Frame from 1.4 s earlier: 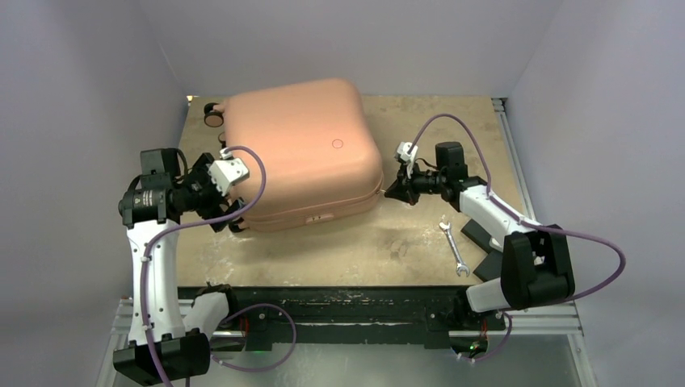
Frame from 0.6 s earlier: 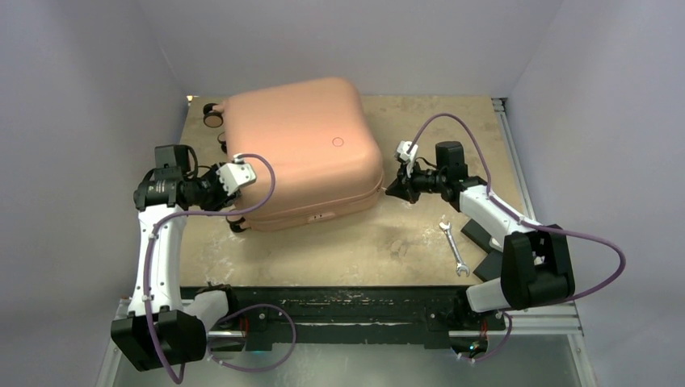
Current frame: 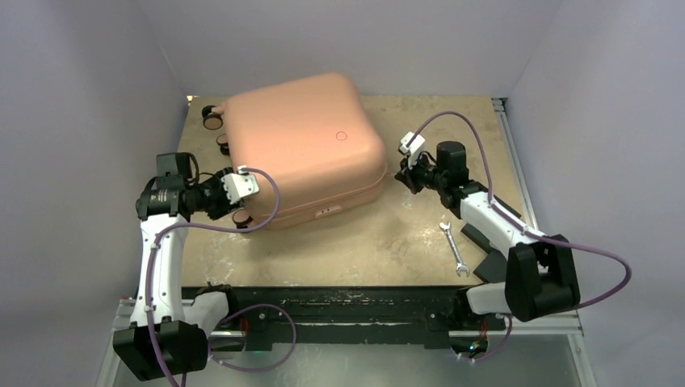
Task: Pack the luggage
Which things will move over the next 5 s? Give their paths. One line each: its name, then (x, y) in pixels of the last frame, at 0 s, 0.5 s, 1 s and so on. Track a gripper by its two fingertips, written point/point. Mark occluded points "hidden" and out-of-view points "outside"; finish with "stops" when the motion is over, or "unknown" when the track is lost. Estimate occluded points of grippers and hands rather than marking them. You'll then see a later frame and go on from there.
pink hard-shell suitcase: (302, 151) (299, 148) (296, 145) (293, 143) (293, 143) (293, 143) (298, 142) (305, 140) (308, 147) (325, 156) (339, 161)
robot's left gripper: (231, 189)/(237, 203) (238, 191)/(243, 206) (230, 186)/(241, 216) (208, 118)/(234, 149) (184, 55)/(216, 62) (208, 44)/(236, 53) (237, 43)/(262, 60) (243, 41)/(266, 59) (265, 43)/(286, 64) (294, 49)/(309, 73) (298, 50)/(319, 72)
robot's right gripper: (398, 174)/(399, 174) (394, 151)/(394, 150) (391, 145)/(391, 145) (390, 145)/(391, 145) (390, 146)/(390, 146) (390, 146)/(390, 146) (391, 135)/(391, 135) (389, 128)/(389, 128) (395, 146)/(396, 145) (411, 162)/(411, 162) (432, 151)/(432, 151)

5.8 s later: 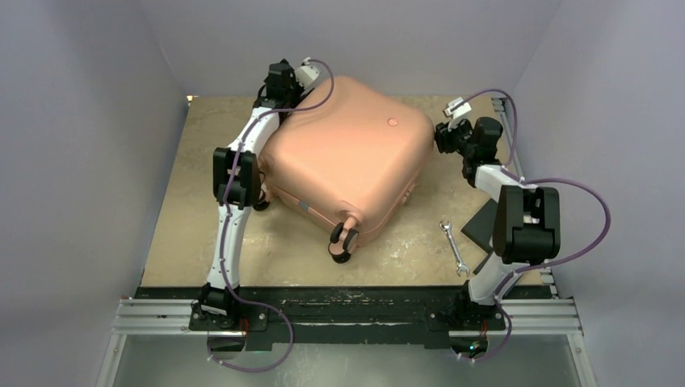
pink hard-shell suitcase: (346, 160) (331, 157) (317, 154) (314, 153) (314, 153) (314, 153) (317, 153) (353, 168) (369, 178) stops
robot's left gripper: (282, 79)/(302, 99) (274, 79)/(296, 97) (246, 39)/(277, 59) (316, 110)/(336, 140) (280, 130)/(305, 157) (197, 79)/(231, 86) (226, 103)/(254, 110) (284, 89)/(308, 103) (255, 81)/(285, 95) (254, 147)/(278, 173) (266, 174)/(287, 199)
robot's right gripper: (431, 134)/(442, 127) (429, 133)/(438, 125) (383, 167)/(388, 156) (408, 146)/(417, 134) (423, 106)/(434, 100) (419, 90)/(433, 85) (417, 99)/(432, 94) (439, 103)/(455, 99) (442, 116)/(459, 111) (444, 125)/(461, 120) (442, 136)/(458, 130)

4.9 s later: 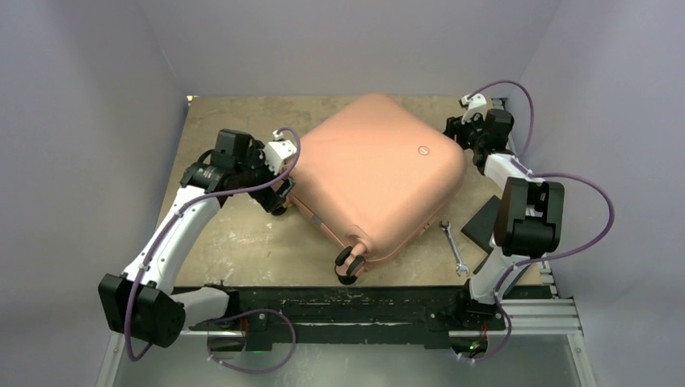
pink hard-shell suitcase: (370, 179) (368, 179) (363, 168) (328, 153) (320, 150) stops
robot's left gripper: (265, 174)/(285, 199) (268, 171)/(279, 181) (263, 134)/(273, 145) (229, 98)/(246, 105) (195, 113)/(229, 123) (210, 149)/(242, 165) (223, 164)/(251, 181) (231, 167)/(258, 183) stops
robot's right gripper: (442, 135)/(458, 130) (447, 138)/(464, 131) (435, 146)/(448, 137) (398, 161)/(408, 148) (409, 198)/(417, 179) (391, 217)/(393, 200) (388, 194)/(394, 180) (390, 182)/(397, 169) (389, 194)/(394, 177) (388, 208)/(391, 189) (389, 203)/(397, 186)

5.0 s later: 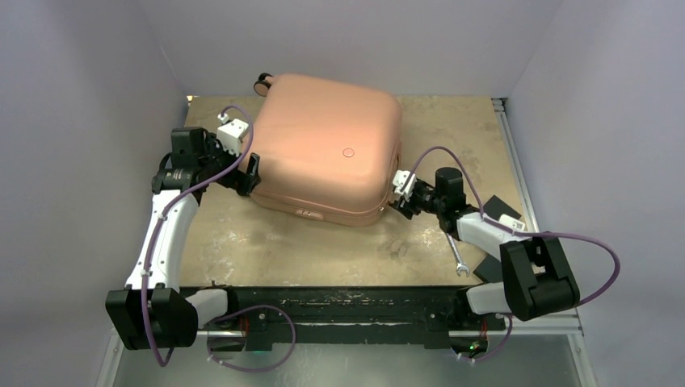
robot's right gripper: (389, 203)/(397, 186) (387, 203)/(395, 187) (394, 183)/(405, 171) (411, 167)/(423, 156) (393, 201)/(399, 187) (390, 192)/(396, 182) (391, 187)/(393, 183) (392, 186)/(394, 183) (397, 184)/(400, 181) (396, 188)/(399, 184) (389, 191)/(392, 187)

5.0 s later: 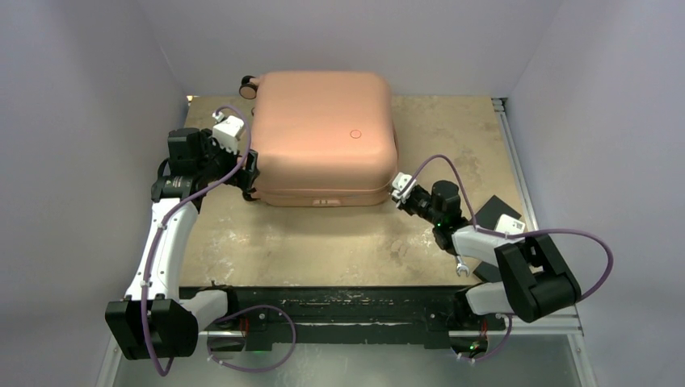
robot's right gripper: (389, 191)/(392, 187) (390, 188)/(392, 186) (393, 183)/(393, 183) (401, 173)/(401, 173) (400, 183)/(419, 157) (394, 193)/(407, 165) (388, 194)/(399, 173) (388, 188)/(396, 176) (392, 184)/(399, 174) (393, 181)/(399, 173) (393, 180)/(394, 179)

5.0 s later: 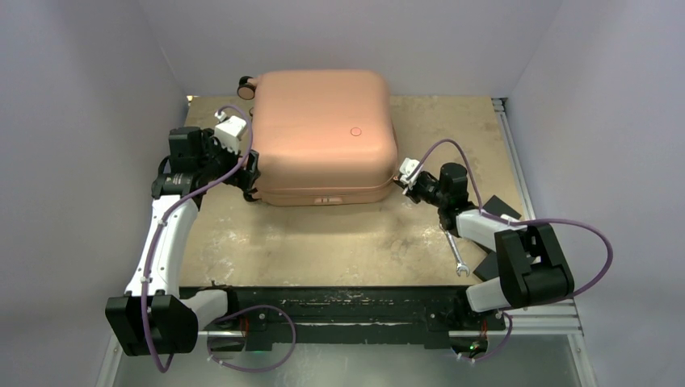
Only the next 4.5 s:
robot's left gripper: (231, 157)/(260, 172) (258, 100)/(287, 122) (270, 38)/(303, 48) (259, 40)/(287, 44) (271, 33)/(297, 44) (276, 34)/(300, 46) (279, 35)/(303, 47) (281, 35)/(305, 47) (275, 38)/(301, 48) (212, 65)/(246, 87)
robot's right gripper: (393, 180)/(393, 180) (397, 173)/(398, 173) (397, 171)/(398, 171) (397, 172)/(397, 171) (399, 169)/(399, 169) (406, 163)/(407, 162) (410, 158)/(410, 158) (410, 148)/(410, 148) (408, 146)/(408, 146) (402, 151)/(402, 151)

